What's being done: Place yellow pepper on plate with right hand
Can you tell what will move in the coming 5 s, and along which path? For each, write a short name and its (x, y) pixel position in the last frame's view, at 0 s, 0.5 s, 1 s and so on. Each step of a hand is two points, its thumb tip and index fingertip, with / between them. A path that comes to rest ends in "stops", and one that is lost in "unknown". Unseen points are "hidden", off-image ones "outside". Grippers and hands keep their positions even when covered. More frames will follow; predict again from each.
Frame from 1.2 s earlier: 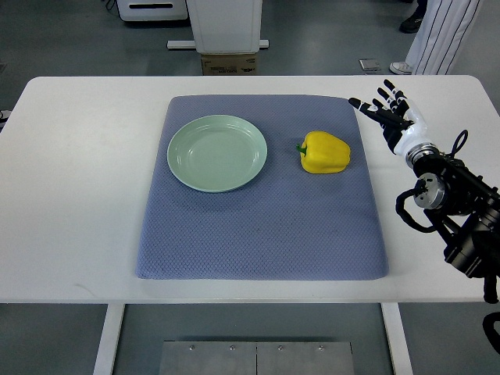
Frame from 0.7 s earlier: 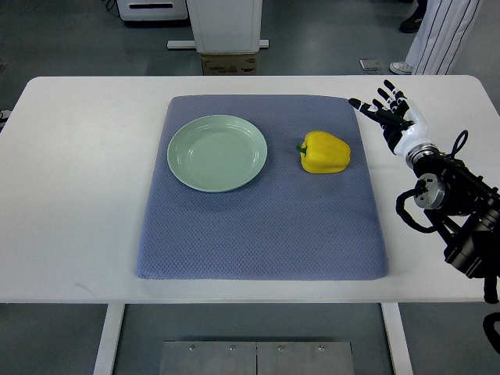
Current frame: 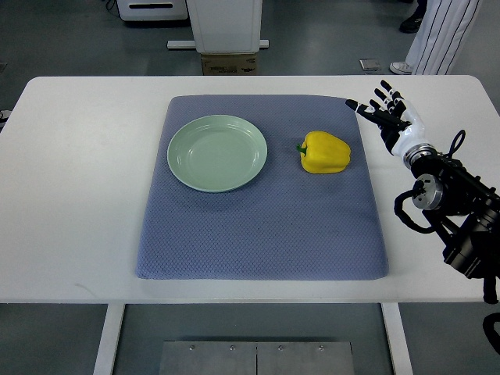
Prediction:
yellow bell pepper: (324, 152) (324, 152) (324, 152) (324, 152) (324, 152) (324, 152) (324, 152) (324, 153) (324, 153) (325, 144) (278, 133)
five-fingered robot hand: (347, 102)/(382, 81) (347, 100)/(383, 80) (348, 99)/(384, 78) (346, 105)/(378, 72) (341, 113)/(370, 65) (323, 141)/(331, 77) (316, 168)/(308, 102) (319, 172)/(308, 115) (320, 173)/(306, 130) (317, 162)/(308, 121) (270, 152)/(259, 109)

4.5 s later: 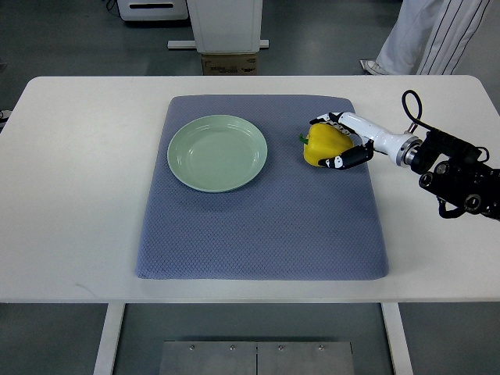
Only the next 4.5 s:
yellow bell pepper: (327, 145) (280, 134) (234, 123) (233, 128) (233, 154) (234, 162) stops
five-fingered robot hand: (319, 162)/(310, 122) (272, 153)/(261, 110) (227, 143)/(214, 98) (225, 147)/(213, 103) (226, 173)/(213, 130) (229, 178)/(213, 124) (251, 155)/(248, 102) (278, 127)/(292, 77) (305, 99)/(336, 53) (343, 83)/(379, 56)

